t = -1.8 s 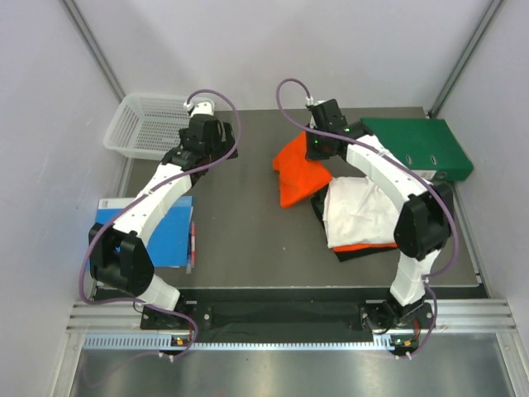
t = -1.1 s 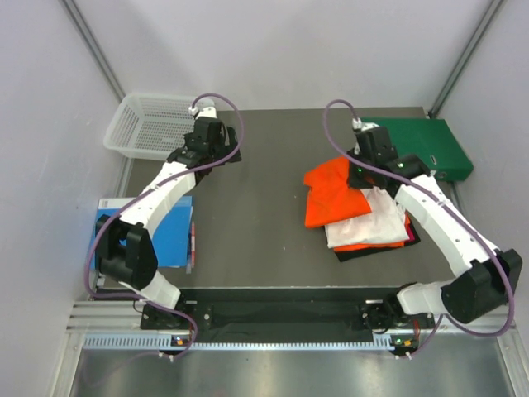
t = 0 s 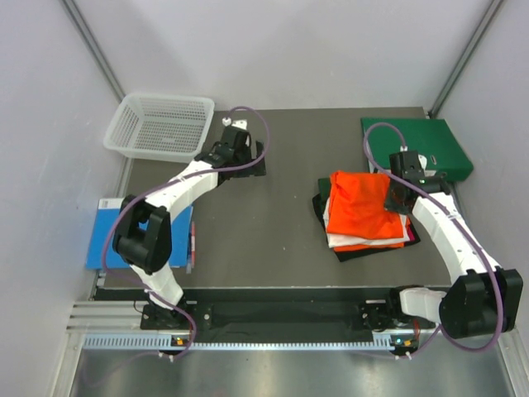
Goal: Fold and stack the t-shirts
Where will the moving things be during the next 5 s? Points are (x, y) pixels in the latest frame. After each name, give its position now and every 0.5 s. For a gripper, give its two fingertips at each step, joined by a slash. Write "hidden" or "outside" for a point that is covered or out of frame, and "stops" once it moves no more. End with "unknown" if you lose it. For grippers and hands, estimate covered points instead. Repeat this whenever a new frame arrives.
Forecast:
robot's left gripper: (238, 172)/(264, 170) (299, 199)/(320, 202) (322, 221)/(336, 224) (335, 231)/(335, 231) (344, 235)/(344, 235) (342, 236)/(342, 236) (341, 242)/(341, 242) (341, 243)/(341, 243) (337, 247)/(338, 247) (315, 220)/(341, 230) (277, 180)/(304, 182)
robot's right gripper: (395, 209)/(395, 210) (386, 195)/(417, 204) (374, 186)/(402, 195) (377, 184)/(402, 193) (389, 194)/(389, 194) (390, 192)/(394, 194) (393, 178)/(414, 185) (365, 204)/(365, 204) (374, 227)/(374, 227) (385, 226)/(385, 226) (375, 196)/(375, 196)

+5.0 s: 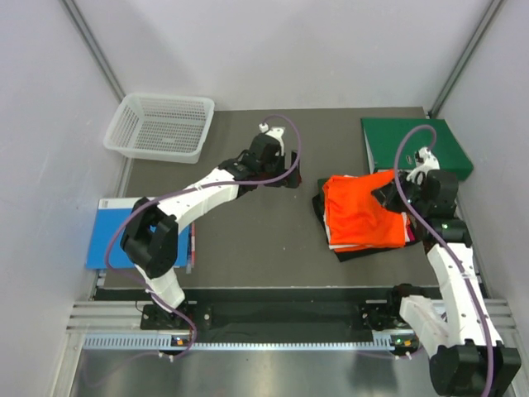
robot's left gripper: (275, 179)/(301, 181) (272, 183)/(298, 185) (270, 190)/(296, 193) (270, 193)/(295, 195) (284, 176)/(309, 178) (284, 174)/(309, 176) (280, 181)/(304, 183) (276, 185)/(301, 187) (273, 191)/(298, 193) stops
robot's right gripper: (373, 192)/(373, 192) (340, 200)/(340, 200) (352, 198)/(352, 198) (335, 183)/(335, 183) (326, 225)/(326, 225) (326, 237)/(326, 237) (324, 196)/(324, 196) (314, 188)/(314, 188) (314, 185)/(314, 185) (331, 204)/(331, 204) (345, 219)/(345, 219)

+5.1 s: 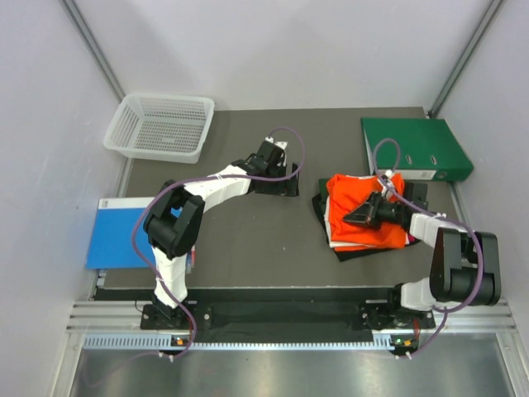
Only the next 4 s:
folded orange t-shirt: (366, 211) (365, 211) (365, 211) (365, 211) (367, 210) (377, 210) (402, 211) (427, 212) (427, 212)
stack of folded white, orange and dark t-shirts: (365, 218) (365, 218) (365, 218) (365, 218) (366, 218) (376, 218) (400, 219) (423, 221) (423, 221)
robot's left gripper: (273, 192)/(298, 194) (272, 191)/(297, 193) (268, 191)/(292, 193) (240, 183)/(266, 182) (231, 188)/(256, 185) (232, 193)/(257, 190) (234, 193)/(258, 190) (233, 193)/(258, 191) (226, 187)/(251, 186)
robot's right gripper: (343, 218)/(343, 218) (331, 204)/(331, 204) (328, 199)/(328, 199) (298, 195)/(298, 195) (315, 222)/(315, 222) (334, 223)/(334, 223) (379, 224)/(379, 224) (361, 205)/(381, 207) (339, 178)/(366, 180)

